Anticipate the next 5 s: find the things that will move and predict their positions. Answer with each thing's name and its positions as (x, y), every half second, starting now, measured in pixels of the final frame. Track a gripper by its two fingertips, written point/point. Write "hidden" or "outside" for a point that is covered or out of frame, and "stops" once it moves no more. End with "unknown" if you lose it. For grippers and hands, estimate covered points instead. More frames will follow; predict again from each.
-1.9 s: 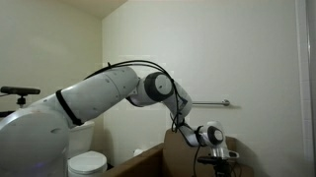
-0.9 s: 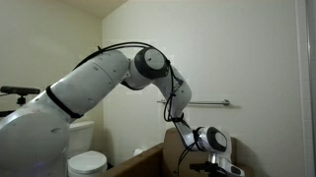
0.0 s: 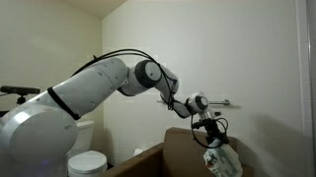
white and green patterned cloth: (223, 162) (217, 149) (217, 157) (205, 159) (183, 147) (175, 144) (180, 148) (190, 153) (203, 160) (217, 166) (187, 165)
gripper: (222, 152)/(221, 152) (216, 138)/(215, 138) (215, 146)/(215, 146) (202, 150)/(202, 150) (178, 137)/(177, 137) (164, 129)/(164, 128) (177, 136)/(176, 136) (199, 145)/(198, 145) (231, 148)/(231, 148) (218, 161)/(217, 160) (184, 158)/(184, 158)

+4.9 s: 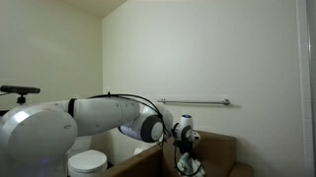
white and green patterned cloth: (190, 167) (169, 150) (161, 147) (166, 161) (188, 166) (209, 167) (213, 167) (214, 167) (195, 165) (175, 162) (171, 164)
gripper: (188, 161)/(188, 160) (167, 139)/(167, 139) (156, 138)/(156, 137) (168, 154)/(167, 154) (187, 157)/(187, 157) (217, 161)/(216, 161) (248, 166)/(247, 166) (212, 161)/(211, 161) (178, 156)/(177, 156) (160, 150)/(160, 150) (173, 155)/(172, 155)

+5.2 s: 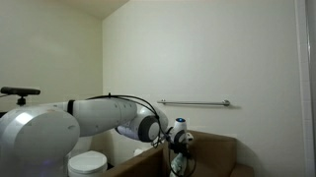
white and green patterned cloth: (178, 167) (201, 173) (228, 174) (218, 175) (184, 174) (175, 170) (177, 170) (188, 175) hidden hidden (153, 174)
gripper: (182, 158)/(181, 158) (205, 167)/(205, 167) (246, 170)/(245, 170) (225, 175)/(224, 175) outside (170, 159)/(170, 159) (175, 163)/(175, 163) outside outside outside outside/(160, 175)

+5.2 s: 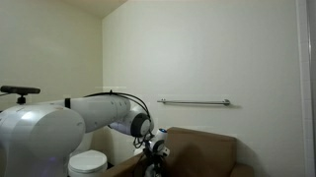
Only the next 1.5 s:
gripper: (153, 172)/(153, 172) outside outside outside

